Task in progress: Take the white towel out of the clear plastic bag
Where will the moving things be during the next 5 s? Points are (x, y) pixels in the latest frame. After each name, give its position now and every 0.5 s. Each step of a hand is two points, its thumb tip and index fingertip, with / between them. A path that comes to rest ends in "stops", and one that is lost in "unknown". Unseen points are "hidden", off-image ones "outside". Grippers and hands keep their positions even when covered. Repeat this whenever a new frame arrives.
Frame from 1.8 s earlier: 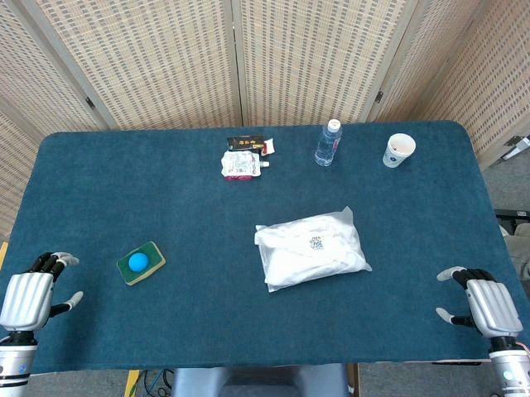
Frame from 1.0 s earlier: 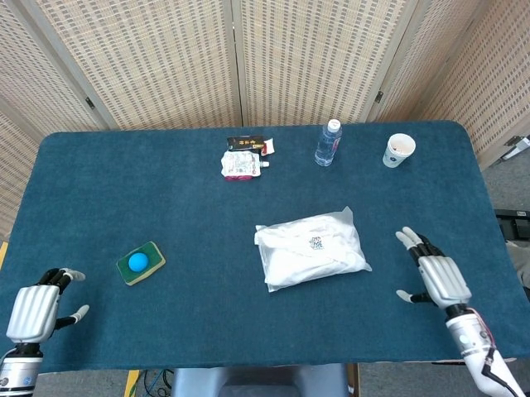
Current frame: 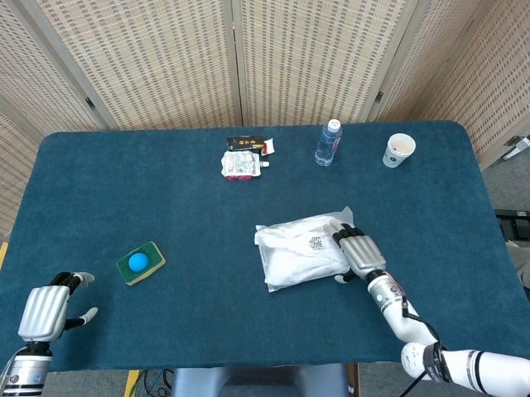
white towel: (309, 250) (301, 250) (297, 248) (295, 242) (299, 225) (285, 226) (270, 228) (261, 225) (255, 225) (249, 227) (246, 228)
clear plastic bag: (310, 250) (302, 250) (300, 248) (299, 243) (303, 226) (289, 227) (274, 229) (265, 227) (259, 227) (253, 229) (250, 230)
left robot hand: (96, 310)/(93, 279) (97, 309)/(94, 279) (99, 308)/(95, 277) (104, 302)/(100, 271) (125, 279)/(122, 248) (159, 253)/(158, 221) (181, 248)/(182, 213) (197, 255)/(198, 215) (208, 261)/(206, 214) (208, 263)/(209, 214) (207, 260)/(211, 215)
right robot hand: (337, 278)/(326, 227) (322, 280)/(311, 231) (321, 271)/(312, 233) (322, 260)/(314, 231) (330, 248)/(322, 215) (320, 250)/(315, 212) (308, 251)/(303, 212) (299, 250)/(295, 211) (293, 250)/(289, 211) (288, 252)/(284, 211) (282, 253)/(278, 213)

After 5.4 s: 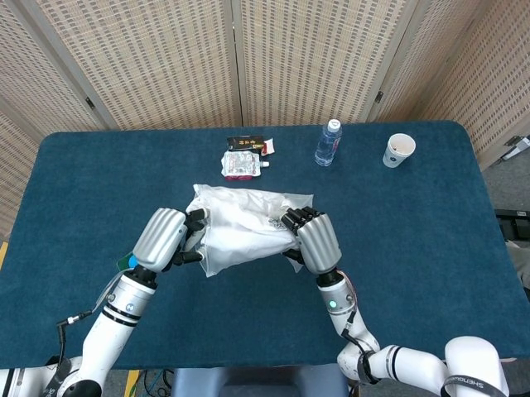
white towel: (246, 227) (250, 228) (252, 231) (247, 243) (238, 254) (237, 257) (238, 258) (240, 259) (243, 260) (236, 260) (230, 258)
clear plastic bag: (251, 229) (269, 230) (285, 233) (278, 245) (269, 256) (270, 257) (272, 258) (273, 258) (274, 256) (295, 256) (332, 249)
left robot hand: (205, 255)/(209, 215) (197, 244)/(202, 221) (194, 245)/(199, 222) (200, 254)/(203, 225) (200, 266)/(204, 233) (199, 269)/(204, 238) (201, 272)/(206, 240) (202, 273)/(207, 243) (203, 275)/(209, 244) (191, 268)/(197, 243) (183, 262)/(189, 239)
right robot hand: (283, 253)/(279, 216) (299, 252)/(294, 218) (313, 252)/(307, 221) (312, 254)/(307, 211) (315, 264)/(307, 223) (319, 280)/(312, 249) (318, 287)/(313, 256) (315, 285)/(311, 256) (314, 280)/(311, 254) (342, 275)/(339, 249) (381, 267)/(382, 241)

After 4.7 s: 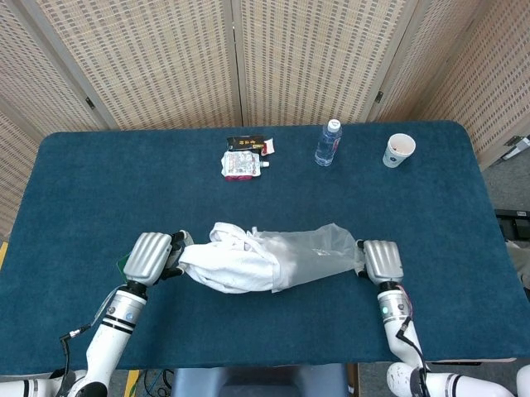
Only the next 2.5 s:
white towel: (233, 261) (229, 257) (229, 256) (222, 260) stops
clear plastic bag: (308, 256) (348, 245) (344, 242) stops
left robot hand: (185, 265)/(191, 243) (182, 261)/(188, 237) (185, 258)/(188, 220) (170, 263)/(169, 205) (109, 255)/(102, 209) (55, 272)/(47, 234)
right robot hand: (358, 272)/(355, 246) (396, 263)/(399, 238) (387, 261)/(394, 218) (388, 264)/(395, 211) (408, 273)/(413, 220) (436, 291)/(440, 239)

